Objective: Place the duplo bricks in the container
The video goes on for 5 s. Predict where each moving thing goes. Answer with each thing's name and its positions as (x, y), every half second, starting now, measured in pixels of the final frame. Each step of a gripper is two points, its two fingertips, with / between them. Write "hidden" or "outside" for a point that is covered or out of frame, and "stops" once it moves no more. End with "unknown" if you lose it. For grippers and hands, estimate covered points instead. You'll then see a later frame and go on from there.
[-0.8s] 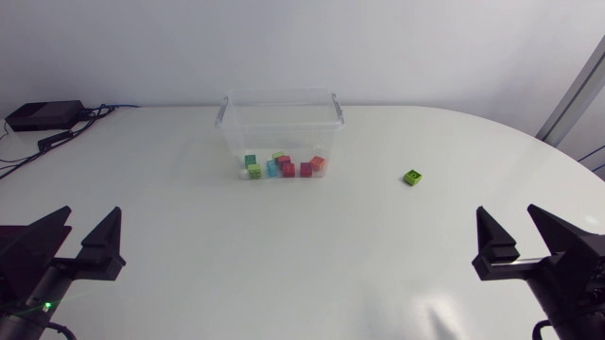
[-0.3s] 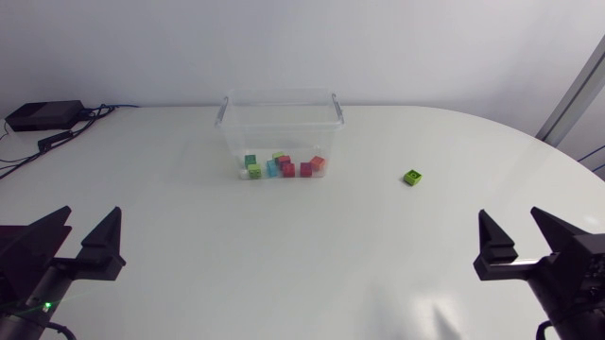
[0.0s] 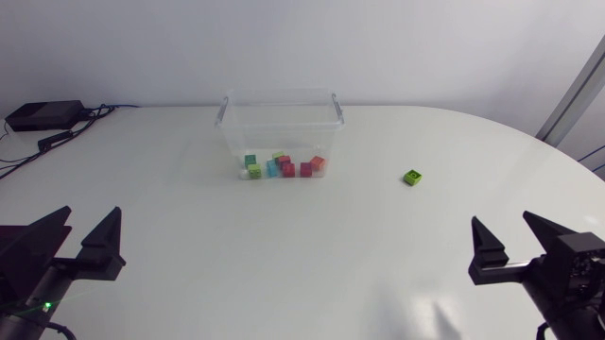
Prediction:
lime green duplo brick: (412, 178) (412, 178) (412, 178) (412, 178) (412, 178) (412, 178) (412, 178) (392, 126) (360, 103) (325, 115) (290, 134)
robot's right gripper: (466, 222)/(519, 217) (457, 233)/(507, 228) (431, 203)/(472, 198) (411, 186)/(445, 181) (408, 179)/(436, 171) (397, 183)/(421, 177) (405, 184)/(413, 181) (396, 128)/(406, 124) (358, 123)/(368, 119) (327, 126)/(356, 115) (387, 119)/(429, 108)

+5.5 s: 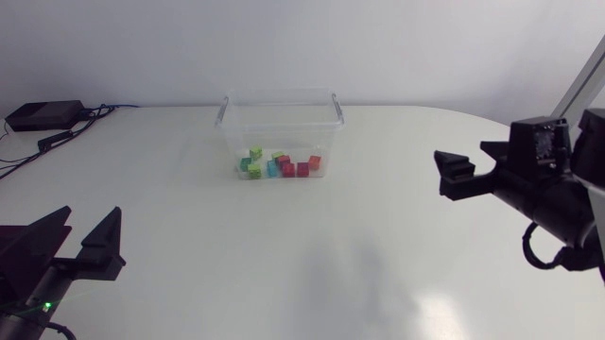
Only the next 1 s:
robot's right gripper: (430, 159)/(478, 150) (448, 199)/(498, 191) (464, 207)/(516, 202)

